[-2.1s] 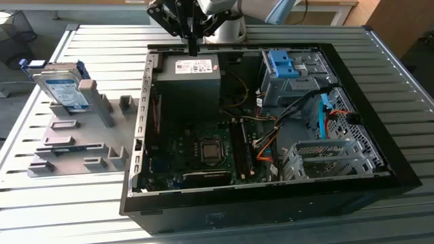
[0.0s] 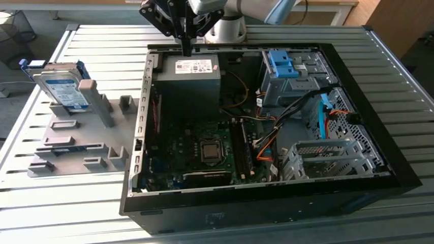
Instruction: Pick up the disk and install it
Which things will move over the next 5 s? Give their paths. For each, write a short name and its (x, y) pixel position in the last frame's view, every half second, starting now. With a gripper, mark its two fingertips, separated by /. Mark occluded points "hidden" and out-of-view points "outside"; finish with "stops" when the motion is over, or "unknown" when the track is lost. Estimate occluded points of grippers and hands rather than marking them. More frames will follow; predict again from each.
gripper: (188, 54)/(188, 54) (185, 54)/(185, 54) (183, 53)/(183, 53) (178, 52)/(178, 52) (172, 52)/(172, 52) (165, 52)/(165, 52) (157, 52)/(157, 52) (151, 52)/(151, 52) (144, 52)/(144, 52) (137, 51)/(136, 51) (130, 51)/(129, 51)

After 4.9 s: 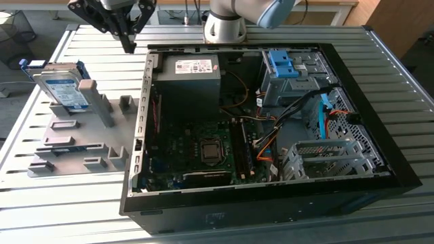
gripper: (131, 51)/(131, 51) (124, 51)/(124, 51) (117, 51)/(117, 51) (110, 51)/(110, 51) (102, 51)/(102, 51) (95, 51)/(95, 51) (88, 51)/(88, 51) (81, 51)/(81, 51) (74, 51)/(74, 51) (66, 52)/(66, 52) (59, 52)/(59, 52)

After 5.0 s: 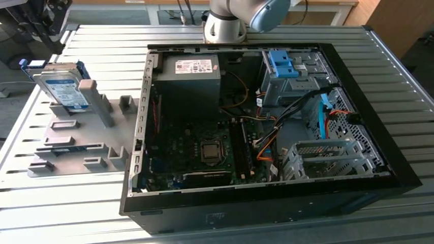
gripper: (59, 52)/(59, 52) (53, 53)/(53, 53) (49, 52)/(49, 52) (44, 51)/(44, 51) (39, 51)/(39, 51) (36, 50)/(36, 50) (35, 50)/(35, 50) (35, 50)/(34, 50) (29, 50)/(29, 50) (27, 49)/(27, 49) (27, 47)/(27, 47)

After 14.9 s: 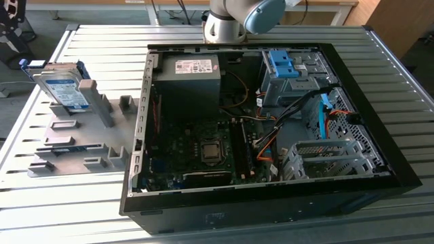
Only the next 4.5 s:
gripper: (21, 50)/(21, 51) (21, 51)/(21, 51) (21, 51)/(21, 51) (21, 51)/(21, 51) (21, 51)/(21, 52) (21, 52)/(21, 52) (22, 53)/(22, 53) (25, 51)/(24, 53) (29, 47)/(20, 57) (31, 46)/(20, 61)

